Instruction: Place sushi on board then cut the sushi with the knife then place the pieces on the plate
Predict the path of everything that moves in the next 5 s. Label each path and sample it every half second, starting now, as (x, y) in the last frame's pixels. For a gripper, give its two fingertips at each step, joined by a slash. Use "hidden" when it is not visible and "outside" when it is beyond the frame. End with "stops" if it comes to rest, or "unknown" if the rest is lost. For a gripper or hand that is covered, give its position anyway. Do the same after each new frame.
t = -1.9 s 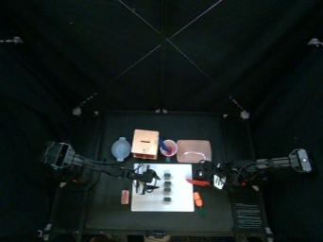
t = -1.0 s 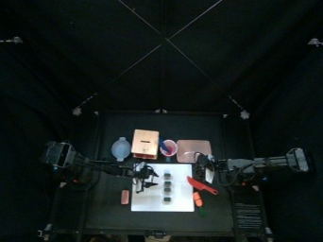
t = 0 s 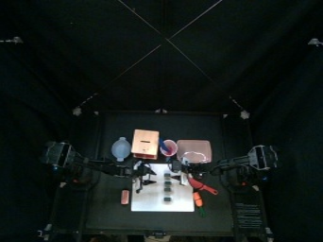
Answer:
dark green sushi piece: (167, 176) (167, 176) (170, 172) (178, 160) (184, 151) stops
right gripper: (171, 169)/(171, 177) (169, 172)/(168, 178) (170, 169)/(170, 173) (179, 158)/(177, 162) (185, 149)/(183, 153) (187, 148)/(183, 154) (179, 161)/(177, 168) (172, 173)/(171, 181) (168, 178)/(169, 185) (167, 180)/(168, 187) (170, 180)/(170, 184)

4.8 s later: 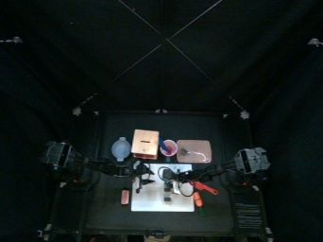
dark green sushi piece: (168, 184) (173, 179) (191, 152) stops
dark green sushi piece: (167, 190) (167, 190) (167, 190) (167, 190) (167, 190) (167, 190) (167, 190) (167, 190) (173, 180) (182, 163) (192, 152)
right gripper: (167, 181)/(168, 186) (173, 177)/(173, 182) (193, 150)/(190, 154) (194, 149)/(191, 153) (195, 147)/(191, 153) (189, 155)/(186, 161) (180, 168)/(179, 174) (170, 182)/(171, 187) (173, 178)/(173, 183) (183, 161)/(181, 165) (193, 150)/(191, 154)

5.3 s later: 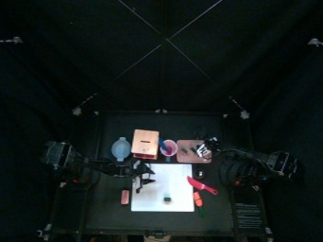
dark green sushi piece: (167, 200) (167, 200) (167, 200) (167, 200) (167, 200) (167, 200) (167, 200) (179, 179) (185, 166) hidden hidden
right gripper: (200, 147)/(197, 151) (202, 149)/(198, 153) (199, 147)/(195, 154) (183, 172)/(182, 179) (172, 189)/(172, 197) (167, 196)/(168, 203) (166, 198)/(168, 203) (179, 177)/(178, 181) (194, 157)/(191, 161) (206, 147)/(203, 151) (208, 149)/(205, 152)

